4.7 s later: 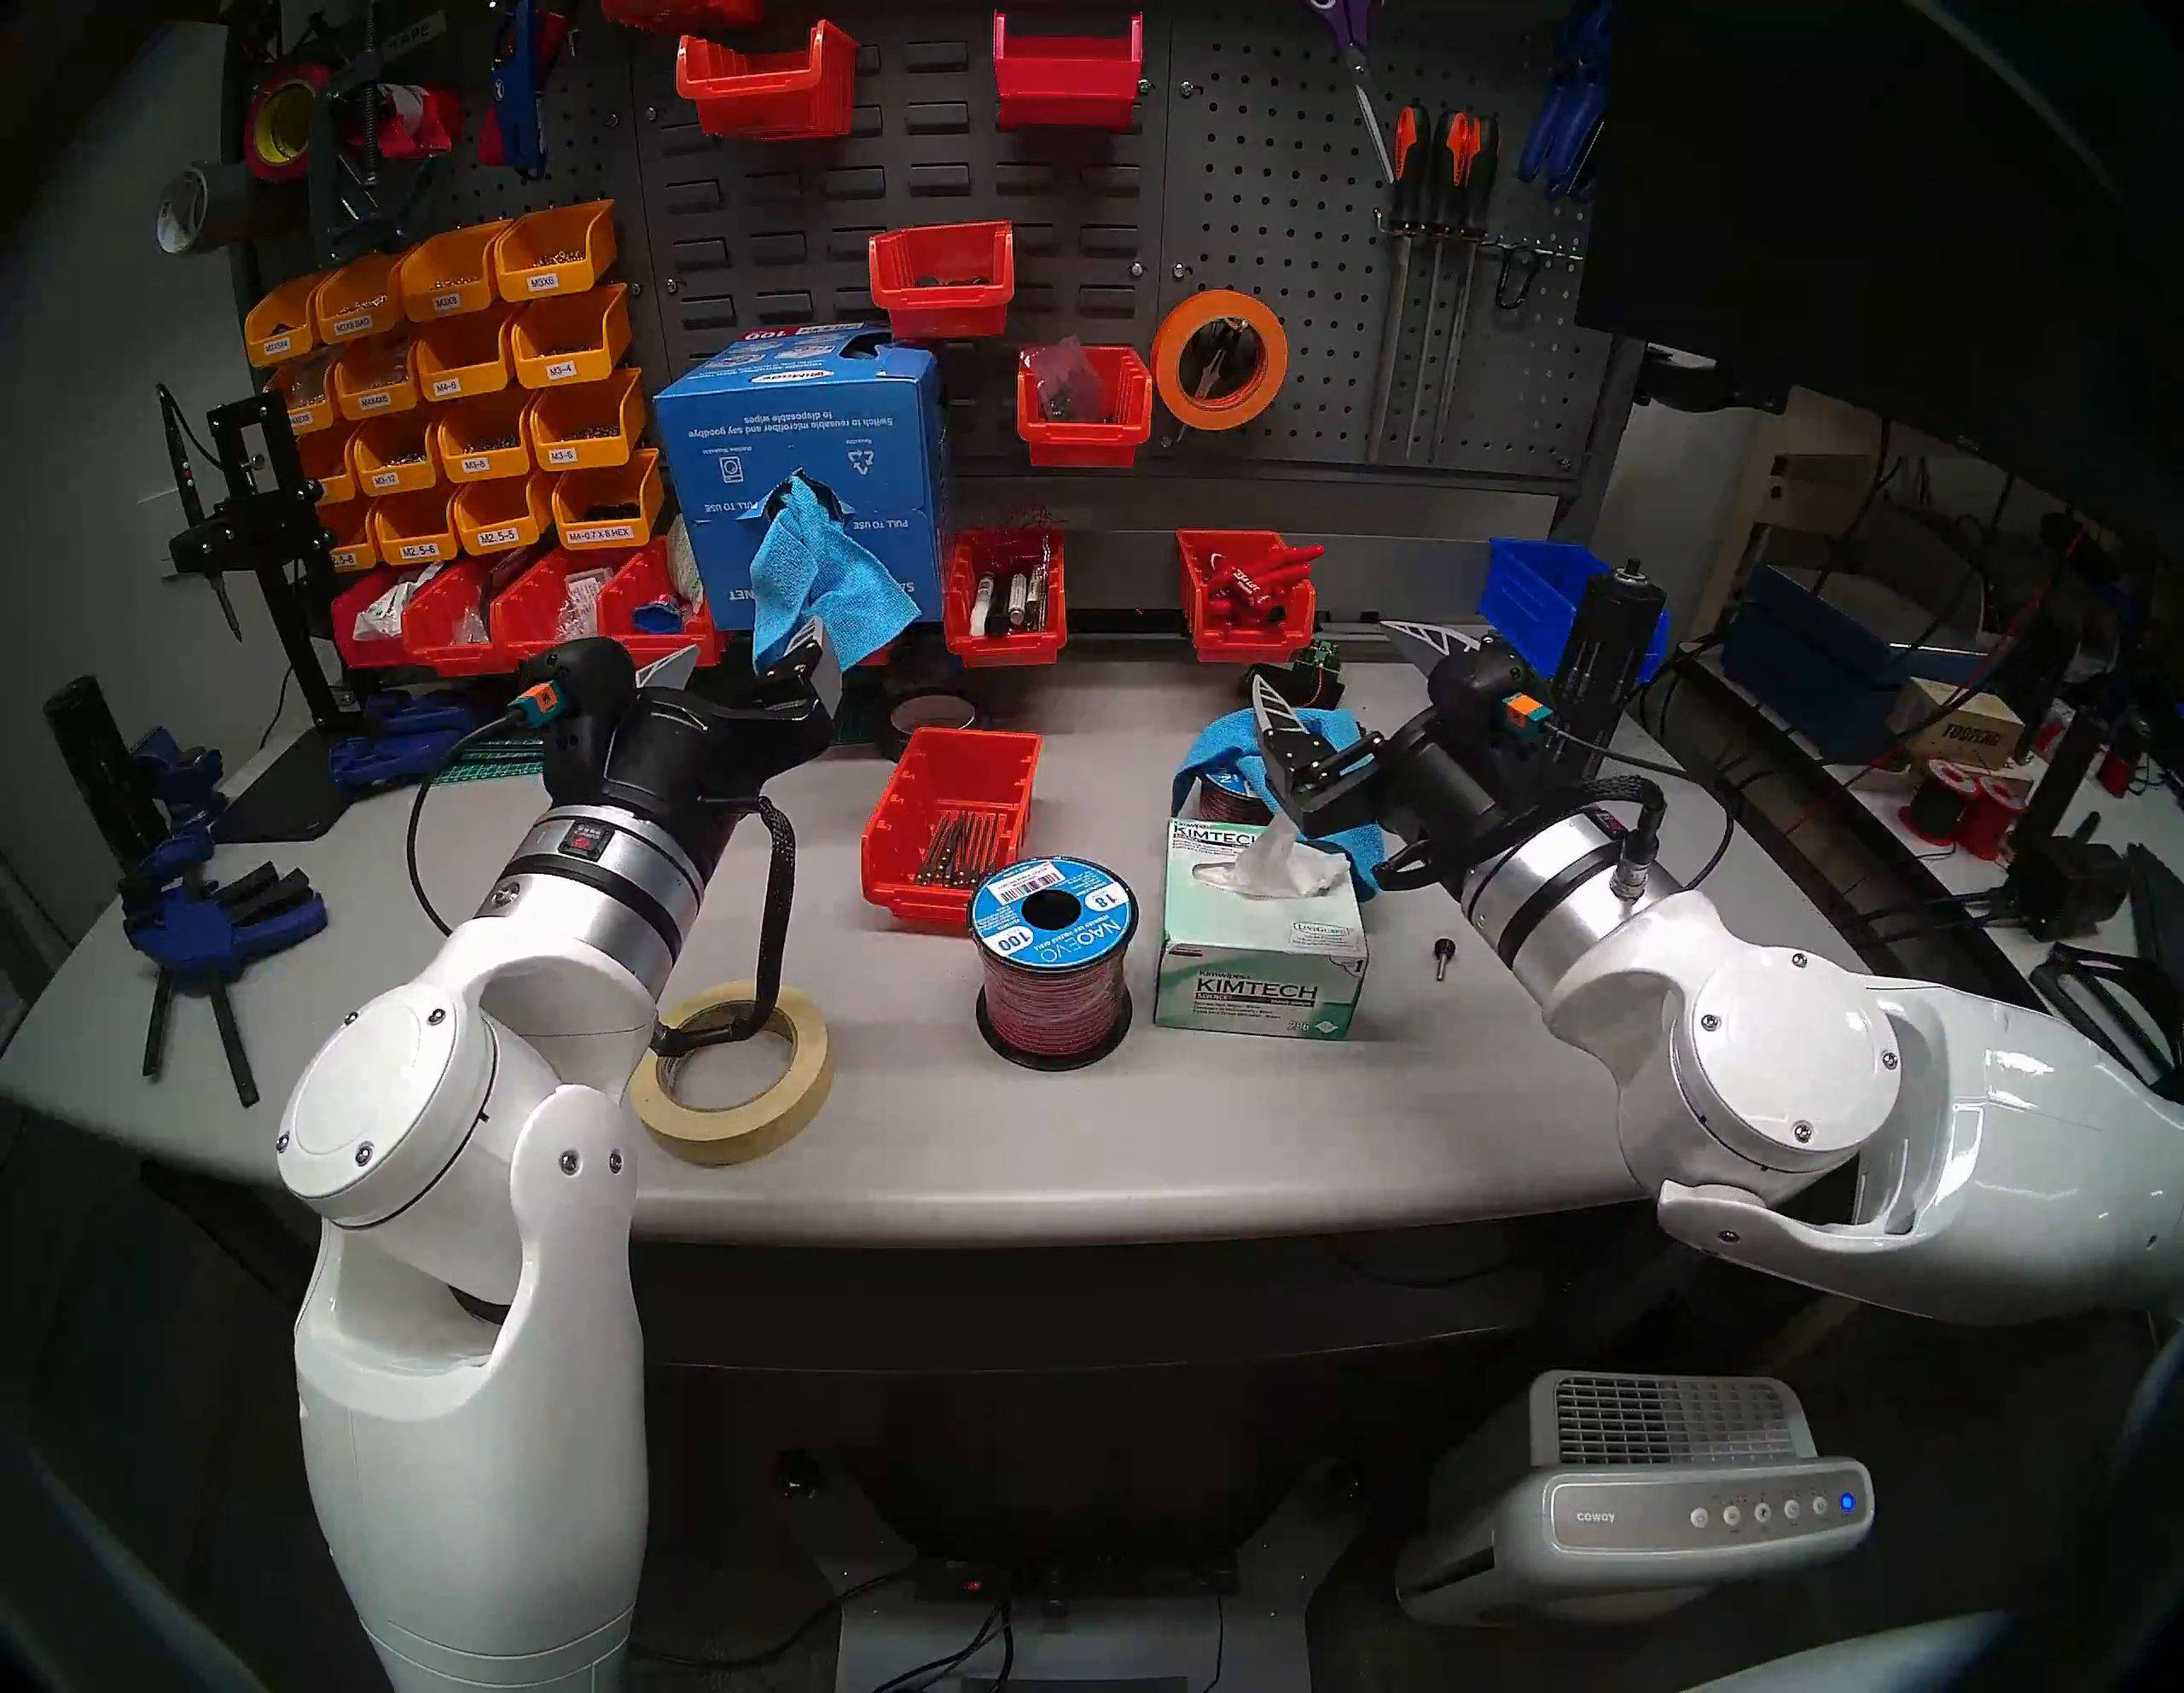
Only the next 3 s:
robot's left gripper: (670, 689)/(794, 662) (658, 695)/(787, 670) (649, 687)/(788, 671) (614, 683)/(763, 674) (583, 675)/(738, 667) (618, 692)/(766, 683) (620, 693)/(764, 686)
robot's right gripper: (1435, 672)/(1311, 726) (1537, 690)/(1401, 738) (1651, 699)/(1500, 731) (1724, 691)/(1574, 698) (1644, 667)/(1513, 675) (1623, 681)/(1506, 682) (1620, 689)/(1506, 684)

